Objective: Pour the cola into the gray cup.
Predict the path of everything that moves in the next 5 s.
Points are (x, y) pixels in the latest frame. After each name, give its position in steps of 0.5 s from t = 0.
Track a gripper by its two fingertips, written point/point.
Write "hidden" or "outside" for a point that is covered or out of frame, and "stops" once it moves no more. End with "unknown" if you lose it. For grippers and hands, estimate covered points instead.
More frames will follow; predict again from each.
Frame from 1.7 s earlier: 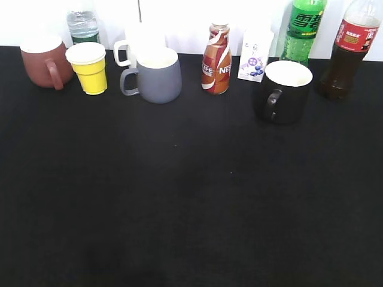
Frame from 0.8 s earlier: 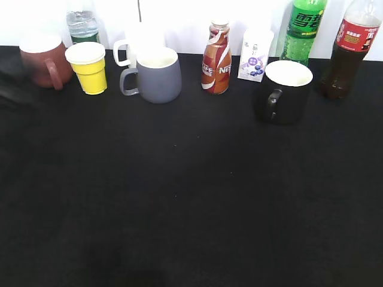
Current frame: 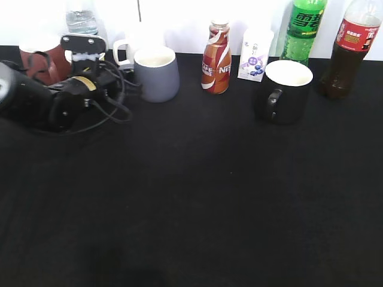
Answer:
gray mug: (153, 74) (149, 66) (145, 59) (143, 54) (145, 54) (145, 54) (139, 58) (131, 62) (125, 68) (129, 84) (129, 90)
cola bottle with red label: (351, 47) (351, 47) (351, 47) (351, 47) (351, 47) (349, 44) (308, 32) (258, 18) (213, 7) (199, 14) (201, 14)
robot's left gripper: (121, 77)/(130, 77) (133, 79)/(136, 79) (98, 38)/(101, 38) (111, 39)/(114, 40) (112, 37)/(114, 38) (112, 37)/(115, 37) (119, 39)/(121, 40) (124, 42)/(127, 43) (95, 45)/(97, 47) (100, 60)/(103, 61) (100, 63)/(102, 64)
robot's right gripper: outside outside outside outside (356, 72)/outside (319, 63)/(343, 59) (331, 13)/(350, 7) outside (207, 18)/outside (213, 7)/outside (217, 1)/outside

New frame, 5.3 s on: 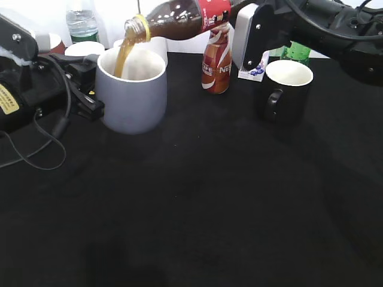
gray mug: (129, 90) (129, 90) (127, 82) (122, 74) (127, 77) (156, 77) (160, 80) stops
cola bottle with red label: (201, 14) (201, 14) (203, 6) (274, 3) (370, 22) (379, 29) (379, 28) (371, 26) (350, 40) (346, 42) (349, 46)
robot's left gripper: (100, 63)/(102, 64) (100, 63)/(102, 64) (97, 55)/(99, 57) (91, 52)/(94, 53) (97, 64)/(100, 64) (129, 70)/(131, 70) (127, 73)/(140, 74) (84, 65)/(100, 67) (81, 54)/(98, 57) stops
robot's right gripper: outside outside outside outside (360, 2)/(382, 3) outside outside (366, 12)/outside (327, 55)/(343, 51) (321, 61)/(337, 55) (324, 62)/(349, 55)

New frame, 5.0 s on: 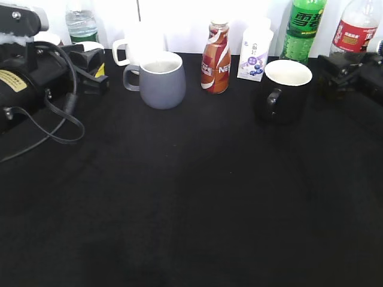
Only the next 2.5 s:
robot's left gripper: (81, 54)/(98, 56) (83, 52)/(100, 56) (30, 110)/(47, 117) outside stops
robot's right gripper: (323, 60)/(348, 53) (352, 70)/(382, 66) (370, 103)/outside outside outside outside

